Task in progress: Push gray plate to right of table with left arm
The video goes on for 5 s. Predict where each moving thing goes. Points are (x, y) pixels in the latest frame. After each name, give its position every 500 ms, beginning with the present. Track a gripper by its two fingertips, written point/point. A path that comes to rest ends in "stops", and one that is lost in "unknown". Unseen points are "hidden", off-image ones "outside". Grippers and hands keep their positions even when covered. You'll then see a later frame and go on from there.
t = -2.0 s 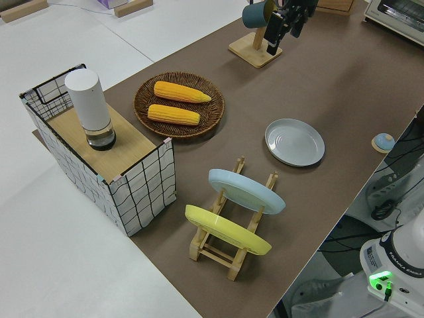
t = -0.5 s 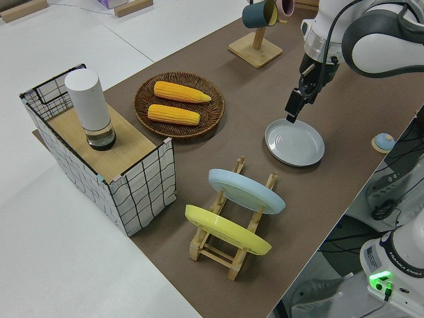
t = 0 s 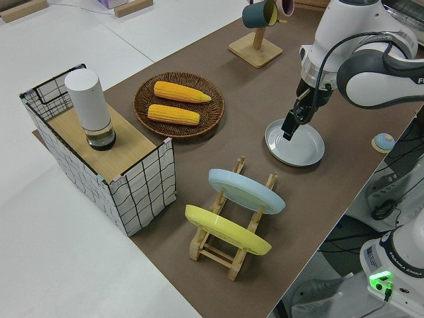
gray plate: (295, 142) (295, 142) (295, 142) (295, 142) (296, 142) (298, 141) (306, 130) (314, 118) (323, 107) (334, 97) (345, 87)
robot's left gripper: (304, 122)/(286, 139) (301, 131)/(284, 148) (295, 139)/(279, 156) (292, 147)/(276, 163) (291, 148)/(275, 164) (283, 157)/(280, 160) (281, 158)/(281, 158) (291, 141)/(291, 141) (310, 121)/(309, 122) (323, 111)/(323, 111) (336, 101)/(336, 101)

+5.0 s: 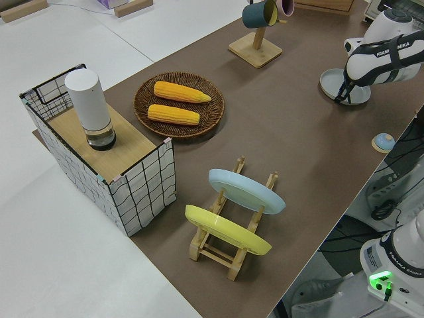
gray plate: (345, 87) (354, 74) (358, 67) (361, 61) stops
robot's left gripper: (336, 101)/(336, 101) (347, 89)/(347, 89) (354, 79)/(354, 79) (355, 73)/(355, 75) (357, 59)/(353, 73) (353, 58)/(348, 73) (339, 56)/(332, 71) (324, 52)/(315, 66) (308, 50)/(296, 65) (300, 54)/(283, 69) (287, 64)/(265, 80)

